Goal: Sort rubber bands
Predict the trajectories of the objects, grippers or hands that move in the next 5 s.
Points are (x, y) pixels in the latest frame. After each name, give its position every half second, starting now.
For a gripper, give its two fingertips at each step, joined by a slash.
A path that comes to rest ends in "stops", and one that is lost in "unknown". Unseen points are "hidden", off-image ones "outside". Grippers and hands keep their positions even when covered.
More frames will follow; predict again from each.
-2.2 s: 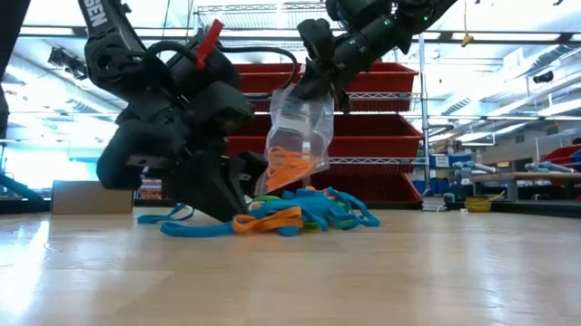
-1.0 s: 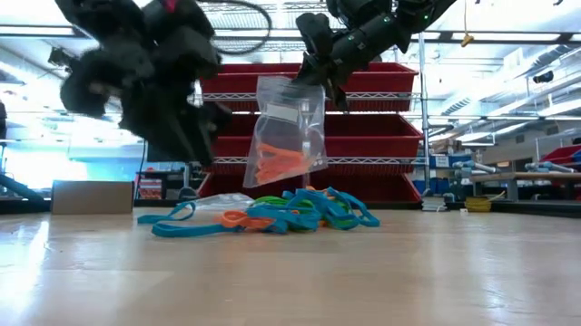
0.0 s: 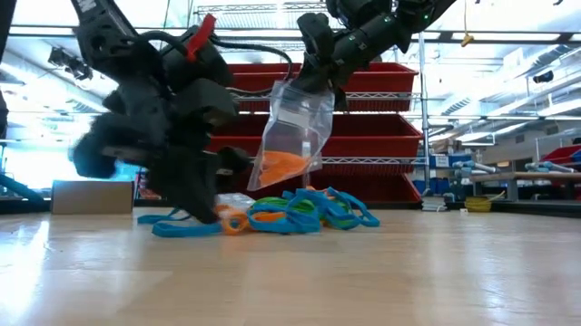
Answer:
clear zip bag: (292, 134) (288, 131) (285, 130) (284, 129) (283, 129) (283, 126) (282, 123) stops
orange rubber band: (231, 216) (216, 87) (228, 45) (258, 61) (288, 77) (285, 114) (278, 146) (277, 152) stops
orange rubber band: (247, 222) (209, 224) (194, 225) (194, 226) (194, 226) (194, 226) (194, 226) (194, 226) (194, 226) (198, 226) (206, 212)
orange rubber band: (259, 217) (244, 218) (238, 218) stops
blue rubber band: (189, 229) (181, 228) (178, 227) (178, 227) (178, 227) (178, 227) (178, 227) (178, 227) (178, 227) (177, 228) (176, 217)
robot's left gripper: (210, 225)/(209, 225) (211, 70)/(211, 70) (247, 29)/(247, 29) (273, 59)/(273, 59) (280, 72)/(277, 76) (277, 59)/(269, 67) (243, 48)/(225, 43) (161, 144)/(116, 133) (173, 198)/(136, 195) (189, 216)/(154, 212) (166, 229)/(163, 229)

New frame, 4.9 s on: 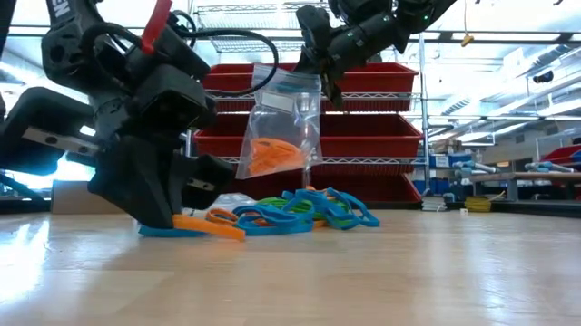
clear zip bag: (281, 121) (281, 121) (282, 123) (282, 122) (281, 121) (280, 121) (279, 120) (278, 119) (279, 120) (285, 121) (304, 114)
orange rubber band: (275, 149) (275, 149) (275, 151) (275, 151) (275, 150) (274, 149) (273, 148) (272, 147) (272, 148) (277, 150) (297, 142)
orange rubber band: (205, 226) (210, 152) (217, 112) (216, 152) (217, 160) (212, 157) (230, 114) (270, 61) (283, 93) (285, 132) (301, 131)
blue rubber band: (176, 229) (177, 168) (194, 135) (189, 176) (188, 195) (181, 213) (176, 224) stops
robot's left gripper: (167, 234)/(161, 233) (174, 152)/(171, 152) (186, 85)/(184, 85) (181, 168)/(178, 168) (188, 167)/(178, 164) (183, 169)/(183, 169) (217, 68)/(217, 68) (275, 8)/(275, 8) (285, 47)/(283, 48) (284, 34)/(273, 36) (226, 30)/(210, 22)
robot's right gripper: (278, 90)/(278, 90) (278, 90)/(278, 90) (277, 89)/(277, 89) (277, 89)/(277, 89) (277, 89)/(277, 89) (277, 89)/(277, 89) (277, 89)/(277, 89) (276, 88)/(276, 88) (276, 87)/(276, 87) (277, 88)/(277, 88) (299, 79)/(299, 79)

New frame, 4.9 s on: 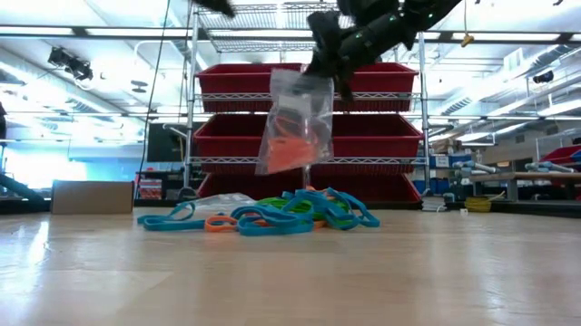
clear zip bag: (297, 120) (331, 89) (330, 97) (326, 87) (324, 85) (322, 82) (306, 103) (291, 115) (281, 118) (312, 96) (343, 71)
orange rubber band: (290, 149) (325, 115) (322, 124) (318, 118) (316, 116) (313, 114) (298, 137) (284, 150) (274, 152) (303, 129) (335, 106)
orange rubber band: (294, 136) (327, 113) (324, 122) (320, 115) (318, 113) (315, 109) (300, 132) (287, 146) (276, 149) (305, 125) (336, 102)
orange rubber band: (234, 223) (234, 223) (235, 223) (236, 220) (234, 191) (231, 76) (269, 25) (284, 60) (278, 143) (309, 122) (349, 93)
blue rubber band: (176, 224) (176, 224) (180, 224) (194, 224) (196, 223) (210, 221) stops
robot's left gripper: (234, 17)/(219, 9) (181, 129)/(148, 119) (215, 217)/(195, 219) (227, 218)/(216, 219) (226, 187)/(225, 187) (216, 25)/(215, 25) outside (278, 46)/(278, 46) (276, 57)/(271, 58) (251, 50)/(239, 48) (238, 133)/(217, 126)
robot's right gripper: (293, 89)/(293, 89) (324, 62)/(324, 62) (318, 63)/(318, 63) (315, 56)/(315, 56) (314, 56)/(314, 56) (313, 52)/(313, 52) (306, 62)/(306, 62) (276, 84)/(276, 84) (276, 81)/(276, 81) (304, 67)/(304, 67) (338, 50)/(338, 50)

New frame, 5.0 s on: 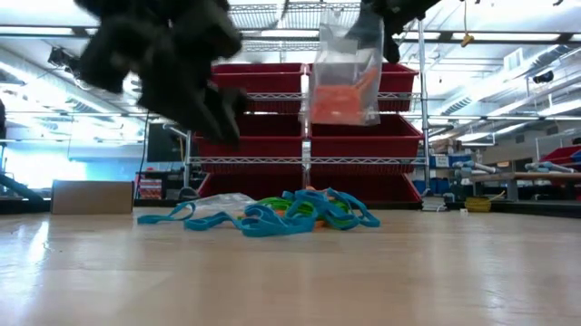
clear zip bag: (345, 70) (351, 102) (349, 103) (344, 100) (338, 99) (340, 97) (339, 93) (343, 94) (348, 93) (353, 93) (339, 88)
orange rubber band: (337, 104) (342, 137) (340, 136) (334, 134) (331, 134) (332, 133) (331, 130) (332, 131) (334, 130) (339, 129) (324, 125)
orange rubber band: (339, 101) (344, 134) (341, 133) (336, 131) (333, 131) (334, 130) (333, 127) (334, 128) (335, 128) (340, 127) (326, 123)
orange rubber band: (352, 91) (355, 124) (352, 123) (347, 121) (347, 118) (348, 117) (346, 114) (348, 117) (351, 118) (355, 117) (340, 114)
blue rubber band: (278, 224) (278, 224) (281, 224) (290, 226) stops
green rubber band: (283, 205) (283, 205) (287, 205) (283, 199) (240, 184) (214, 208) (211, 211) (211, 211) (211, 211) (213, 207) (247, 151)
orange rubber band: (277, 215) (277, 215) (273, 215) (263, 215) stops
tangled orange rubber bands: (272, 216) (272, 216) (269, 215) (260, 215) stops
robot's left gripper: (238, 143)/(218, 136) (289, 152)/(277, 152) (303, 201)/(293, 207) (309, 202)/(308, 203) (238, 177)/(237, 177) (227, 203)/(216, 204) (275, 157)/(263, 154) (273, 205)/(269, 206) (273, 228)/(270, 229) (262, 196)/(262, 196) (241, 125)/(241, 125)
robot's right gripper: (338, 50)/(338, 50) (333, 68)/(333, 68) (336, 71)/(336, 71) (336, 71)/(336, 71) (336, 70)/(336, 70) (336, 69)/(336, 69) (334, 66)/(334, 66) (332, 64)/(332, 64) (330, 60)/(330, 60) stops

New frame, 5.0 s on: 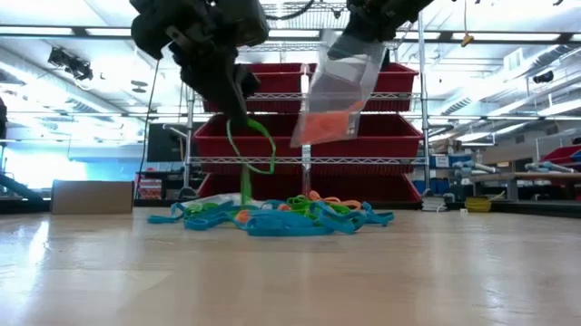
clear zip bag: (340, 89) (330, 81) (340, 86) (340, 85) (340, 83) (340, 81) (318, 93) (310, 106) stops
orange rubber band: (325, 126) (316, 119) (326, 123) (326, 122) (325, 121) (325, 120) (303, 132) (296, 144) stops
orange rubber band: (327, 123) (318, 116) (328, 120) (327, 120) (327, 119) (327, 118) (305, 129) (298, 142) stops
orange rubber band: (340, 114) (335, 107) (340, 113) (340, 112) (340, 111) (340, 110) (321, 119) (314, 131) stops
green rubber band: (250, 147) (211, 210) stops
orange rubber band: (261, 214) (261, 214) (261, 214) (268, 203) (275, 193) (282, 182) (267, 96) (220, 119) (147, 168) (87, 196) (89, 213)
tangled orange rubber bands: (256, 216) (256, 216) (256, 216) (261, 207) (266, 199) (271, 191) (261, 110) (210, 132) (130, 182) (62, 210) (54, 220)
robot's left gripper: (244, 122)/(244, 122) (240, 162)/(230, 157) (269, 204)/(262, 202) (291, 206)/(289, 206) (292, 218)/(292, 218) (284, 175)/(284, 174) (269, 60)/(269, 60) (227, 100)/(227, 100) (148, 166)/(147, 165) (121, 172)/(97, 162) (115, 168)/(113, 168)
robot's right gripper: (329, 57)/(329, 57) (327, 53)/(327, 53) (327, 53)/(327, 53) (326, 53)/(326, 53) (324, 50)/(324, 50) (324, 50)/(324, 50) (320, 50)/(320, 50) (300, 84)/(300, 84) (305, 68)/(305, 68) stops

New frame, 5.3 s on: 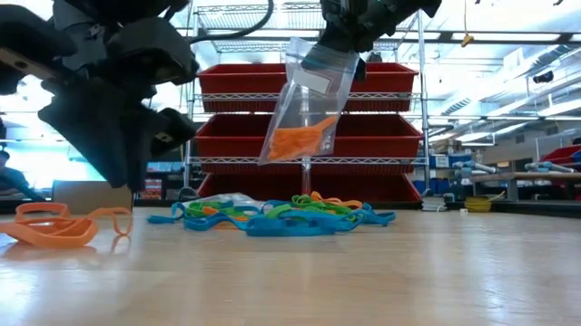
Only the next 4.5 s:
clear zip bag: (310, 102) (309, 102) (308, 102) (306, 104) (296, 112) (292, 108) (291, 103) (290, 99) (287, 96) (285, 95)
orange rubber band: (296, 141) (295, 141) (294, 141) (292, 144) (281, 149) (277, 147) (275, 144) (272, 142) (270, 139) (269, 137)
orange rubber band: (298, 139) (297, 139) (296, 139) (294, 141) (282, 146) (279, 145) (277, 142) (274, 139) (272, 136) (271, 134)
orange rubber band: (313, 129) (313, 128) (313, 128) (311, 130) (301, 136) (297, 135) (294, 132) (291, 130) (289, 128) (287, 126)
orange rubber band: (91, 224) (153, 153) (215, 83) (281, 16) (307, 52) (310, 74) (307, 92) (303, 111) (299, 118) (297, 117)
robot's left gripper: (137, 186)/(120, 181) (127, 235)/(96, 230) (159, 144)/(157, 143) outside (313, 48)/(313, 48) (305, 33)/(299, 34) (206, 59)/(175, 43) (130, 180)/(84, 178) (106, 206)/(70, 203) (100, 186)/(99, 186)
robot's right gripper: (303, 67)/(303, 67) (303, 67)/(303, 67) (303, 67)/(303, 67) (300, 67)/(300, 67) (288, 70)/(288, 70) (288, 70)/(288, 70) (288, 68)/(288, 68) (287, 65)/(287, 65) (286, 65)/(286, 65) (284, 61)/(284, 61)

